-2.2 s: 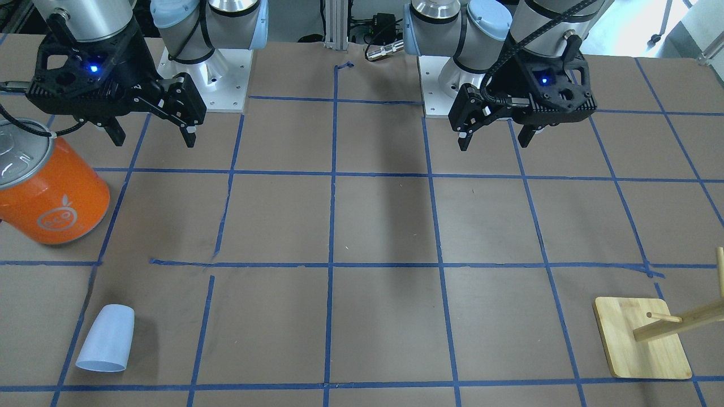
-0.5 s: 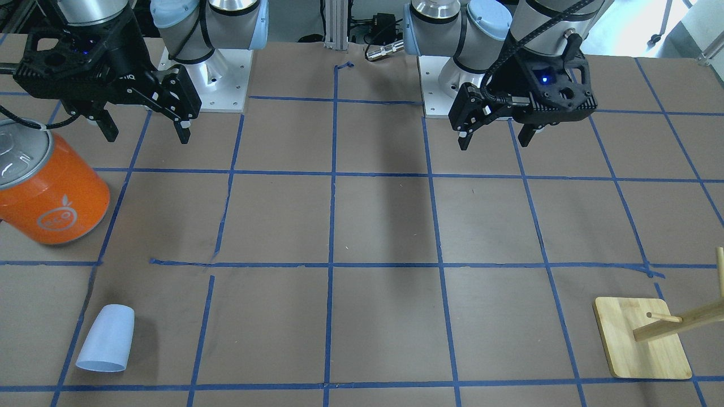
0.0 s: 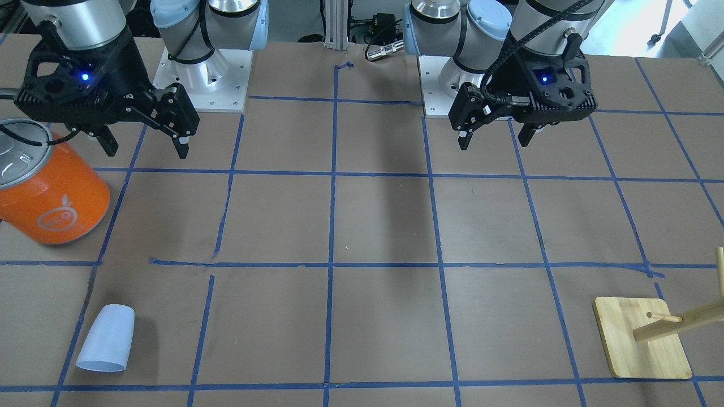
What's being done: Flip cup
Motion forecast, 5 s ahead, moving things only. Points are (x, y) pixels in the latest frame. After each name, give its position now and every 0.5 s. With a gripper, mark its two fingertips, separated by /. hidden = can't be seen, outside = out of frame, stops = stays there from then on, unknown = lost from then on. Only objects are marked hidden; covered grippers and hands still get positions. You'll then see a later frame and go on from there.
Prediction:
light blue cup: (106, 338) (106, 338) (106, 338) (106, 338) (109, 339) (113, 340) (114, 340) (115, 339) (114, 339) (112, 338) (127, 333)
robot's right gripper: (181, 156)/(117, 154) (138, 234)/(78, 228) (124, 290)/(68, 286) (133, 330)/(81, 328) (136, 346)/(85, 347) (139, 351)/(89, 355) (138, 356)/(87, 362) (142, 349)/(91, 361) (136, 351)/(98, 361) (126, 355)/(108, 360) (132, 348)/(119, 352)

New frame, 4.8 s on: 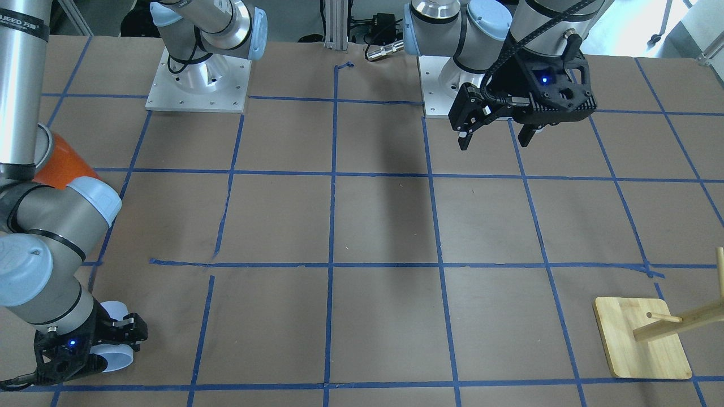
light blue cup: (111, 337) (144, 329) (206, 307) (271, 284) (323, 263) (349, 251) (354, 253) (356, 255) stops
robot's right gripper: (123, 353)/(109, 356) (156, 341)/(143, 347) (225, 321)/(214, 329) (289, 293)/(281, 303) (342, 264)/(340, 274) (367, 248)/(368, 258) (370, 249)/(371, 258) (370, 253)/(371, 262) (370, 256)/(371, 265) stops

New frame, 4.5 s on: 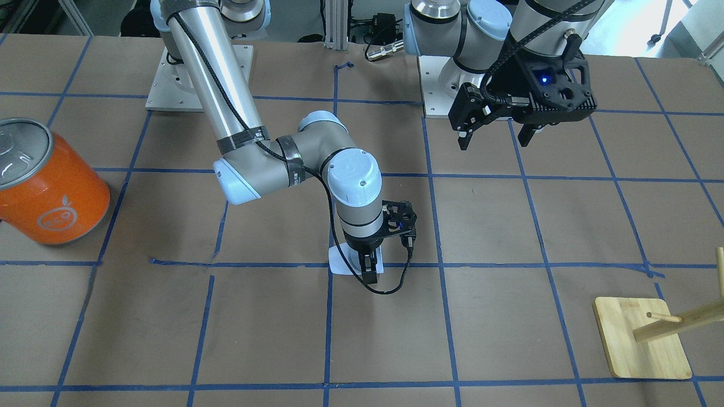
robot's left gripper: (518, 144)/(464, 147) (518, 144)/(463, 147) (518, 144)/(463, 147) (519, 143)/(464, 146) (514, 152)/(460, 154) (495, 190)/(448, 189) (445, 228)/(407, 221) (416, 238)/(385, 227) (400, 258)/(375, 248) (384, 260)/(362, 252) (379, 258)/(358, 251)
robot's right gripper: (370, 256)/(371, 266) (369, 252)/(371, 270) (368, 243)/(371, 277) (368, 242)/(371, 278) (358, 235)/(358, 272) (313, 216)/(305, 258) (259, 173)/(233, 217) (243, 127)/(201, 164) (229, 117)/(176, 145) (224, 117)/(170, 144) (207, 116)/(148, 132)

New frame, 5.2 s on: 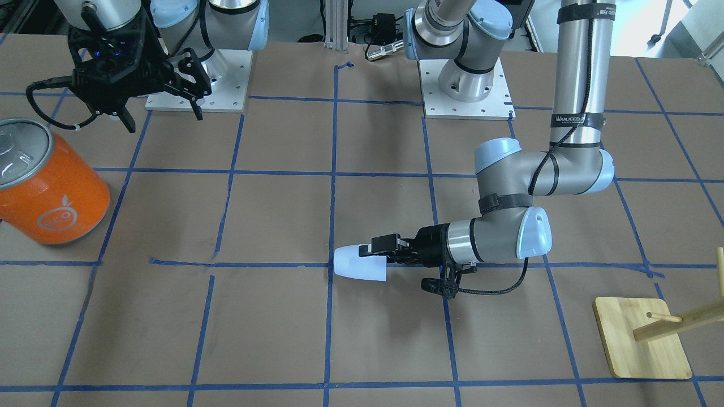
light blue cup: (361, 262) (372, 274) (383, 286) (394, 297) (458, 306) (516, 314) (520, 320) (521, 320) (522, 319) (523, 316) (525, 313)
robot's left gripper: (377, 258)/(358, 251) (370, 257)/(359, 254) (354, 255)/(352, 254) (390, 287)/(389, 287) (475, 304)/(472, 304) (502, 309)/(499, 309) (504, 317)/(501, 317) (508, 312)/(506, 312) (508, 312)/(506, 312) (516, 311)/(502, 310) (541, 307)/(493, 303)
robot's right gripper: (196, 117)/(136, 128) (178, 121)/(118, 121) (175, 120)/(115, 120) (174, 116)/(113, 117) (174, 113)/(112, 113) (174, 110)/(112, 110) (175, 98)/(114, 99) (179, 96)/(118, 97) (181, 110)/(117, 112) (179, 121)/(112, 123) (181, 127)/(116, 129)

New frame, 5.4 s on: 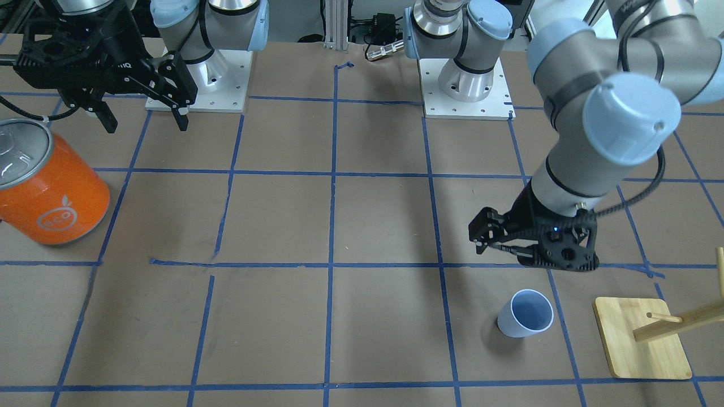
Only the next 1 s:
robot's left gripper: (532, 256)/(478, 250) (501, 187)/(446, 181) (511, 151)/(457, 153)

